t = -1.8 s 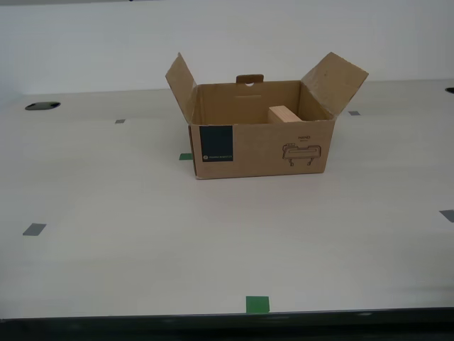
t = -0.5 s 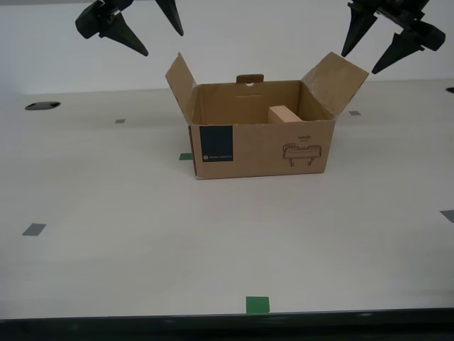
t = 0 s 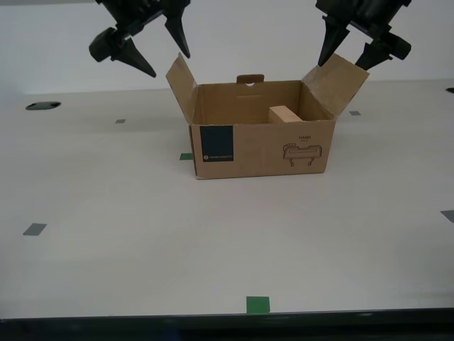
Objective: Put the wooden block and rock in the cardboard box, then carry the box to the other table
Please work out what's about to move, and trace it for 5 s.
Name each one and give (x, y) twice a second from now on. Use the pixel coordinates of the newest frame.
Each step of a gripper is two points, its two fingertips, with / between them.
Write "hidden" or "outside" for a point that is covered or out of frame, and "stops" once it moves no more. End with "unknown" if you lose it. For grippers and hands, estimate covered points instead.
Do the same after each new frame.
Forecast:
open cardboard box: (262, 124) (263, 124) (261, 124) (260, 124) (260, 124) (260, 124) (260, 124) (260, 124) (263, 117) (267, 104) (273, 88)
wooden block: (285, 122) (286, 122) (284, 122) (283, 122) (283, 122) (283, 122) (283, 122) (283, 122) (287, 114) (292, 101) (298, 86)
left gripper: (155, 77)/(189, 58) (171, 95)/(203, 77) (179, 101)/(211, 84) (182, 103)/(214, 87) (182, 102)/(214, 87) (190, 97)/(198, 93) (190, 97)/(194, 95) (189, 97)/(194, 95) (191, 91)/(195, 89) (193, 77)/(198, 75) (192, 62)/(196, 60)
right gripper: (319, 65)/(348, 77) (314, 71)/(343, 83) (306, 86)/(336, 95) (304, 91)/(332, 100) (305, 92)/(330, 100) (309, 94)/(317, 97) (310, 94)/(315, 97) (311, 94)/(316, 97) (314, 84)/(319, 86) (319, 70)/(324, 72) (330, 48)/(334, 51)

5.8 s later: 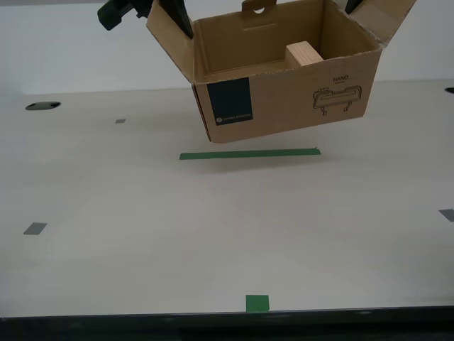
open cardboard box: (282, 64) (299, 77) (310, 76) (312, 74) (309, 72) (307, 74) (302, 76) (303, 74) (302, 71) stops
wooden block: (306, 63) (322, 78) (332, 76) (334, 74) (332, 73) (330, 74) (324, 75) (326, 73) (324, 72) stops
left gripper: (188, 40)/(192, 38) (201, 50)/(206, 48) (208, 52)/(213, 50) (209, 52)/(214, 50) (207, 44)/(211, 42) (201, 45)/(205, 43) (195, 51)/(199, 49) (194, 43)/(199, 41) (193, 27)/(197, 24) (191, 22)/(195, 20) (189, 18)/(193, 15)
right gripper: (347, 14)/(351, 16) (365, 26)/(369, 29) (375, 19)/(379, 22) (376, 16)/(380, 19) (376, 16)/(380, 19) (375, 18)/(379, 20) (368, 16)/(372, 19) (373, 16)/(377, 19) stops

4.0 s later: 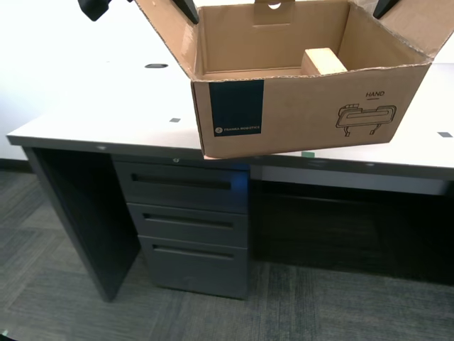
open cardboard box: (302, 71) (301, 70) (300, 69) (298, 69) (296, 68) (297, 69) (299, 69) (297, 73) (293, 79) (290, 88) (294, 87)
wooden block: (324, 72) (323, 71) (322, 70) (320, 69) (319, 69) (319, 69) (319, 70) (316, 74) (314, 80) (314, 90) (315, 90)
left gripper: (193, 26)/(197, 23) (191, 22)/(195, 19) (189, 18)/(193, 15) (188, 16)/(192, 13) (187, 15)/(192, 12) (188, 15)/(193, 12) (190, 15)/(194, 12) (185, 22)/(189, 20) (181, 35)/(185, 32) (176, 64)/(180, 61) (178, 61)/(183, 58)
right gripper: (375, 18)/(379, 21) (374, 18)/(378, 21) (373, 18)/(377, 21) (371, 18)/(375, 21) (369, 18)/(373, 21) (369, 20)/(374, 22) (370, 21)/(374, 24) (366, 26)/(370, 29) (362, 30)/(367, 33) (359, 30)/(363, 32) (358, 32)/(363, 34)

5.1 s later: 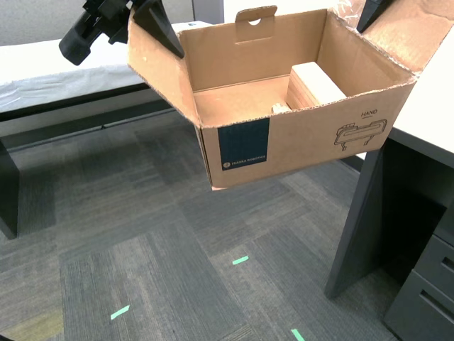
open cardboard box: (294, 87) (295, 87) (296, 87) (295, 87) (295, 87) (295, 88) (297, 89) (298, 89) (299, 85) (301, 82) (302, 79)
wooden block: (315, 90) (315, 89) (315, 89) (315, 89) (315, 90) (317, 89) (319, 88) (320, 86) (319, 84) (318, 81) (318, 78)
left gripper: (179, 60)/(183, 58) (181, 58)/(185, 55) (182, 57)/(187, 54) (182, 58)/(186, 55) (182, 57)/(186, 54) (184, 54)/(188, 51) (187, 50)/(191, 47) (190, 46)/(193, 43) (192, 40)/(196, 37) (195, 35)/(198, 32) (196, 29)/(200, 27)

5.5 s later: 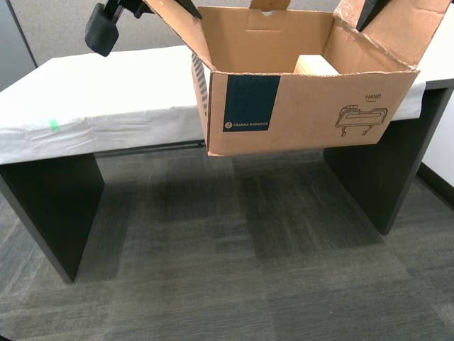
open cardboard box: (301, 75) (299, 75) (299, 77) (299, 78) (296, 79) (294, 79) (279, 79) (259, 85) (248, 95) (236, 105) (232, 115)
wooden block: (316, 76) (314, 76) (315, 78) (316, 80) (314, 80) (312, 80) (301, 80) (285, 86) (275, 97) (265, 109) (261, 116)
left gripper: (198, 21)/(201, 18) (195, 24)/(199, 21) (195, 25)/(198, 22) (194, 27)/(197, 24) (191, 29)/(195, 26) (189, 30)/(193, 28) (174, 32)/(179, 29) (158, 40)/(162, 37) (157, 54)/(162, 51) (157, 68)/(161, 66) (157, 84)/(162, 82)
right gripper: (358, 31)/(362, 33) (356, 31)/(360, 33) (359, 33)/(364, 36) (361, 35)/(366, 38) (360, 34)/(364, 37) (356, 33)/(361, 36) (346, 33)/(350, 36) (330, 40)/(334, 43) (316, 55)/(321, 58) (303, 71)/(308, 73) (294, 78)/(299, 80)

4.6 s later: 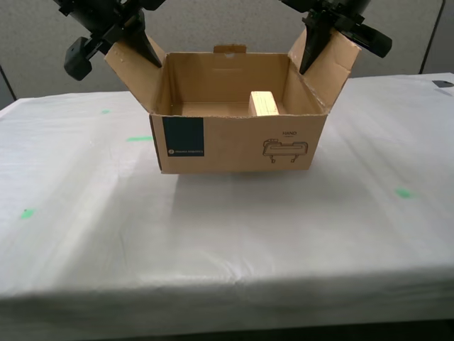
open cardboard box: (235, 106) (232, 116) (225, 121) (218, 126) (215, 130) (214, 136) (214, 144) (214, 144) (214, 141) (214, 139) (214, 135)
wooden block: (264, 110) (261, 117) (254, 123) (247, 128) (244, 132) (241, 138) (238, 143) (238, 143) (238, 141) (238, 140) (237, 136)
left gripper: (157, 70)/(161, 67) (157, 86)/(162, 84) (150, 93)/(154, 91) (143, 100)/(147, 98) (140, 103)/(144, 101) (132, 105)/(147, 99) (119, 108)/(152, 96) (112, 118)/(153, 102) (98, 82)/(145, 67) (66, 26)/(114, 13) outside
right gripper: (301, 73)/(306, 75) (293, 79)/(298, 81) (286, 85)/(291, 87) (279, 91)/(284, 93) (276, 94)/(284, 96) (268, 91)/(293, 96) (257, 87)/(301, 99) (262, 91)/(307, 104) (265, 65)/(311, 78) outside outside

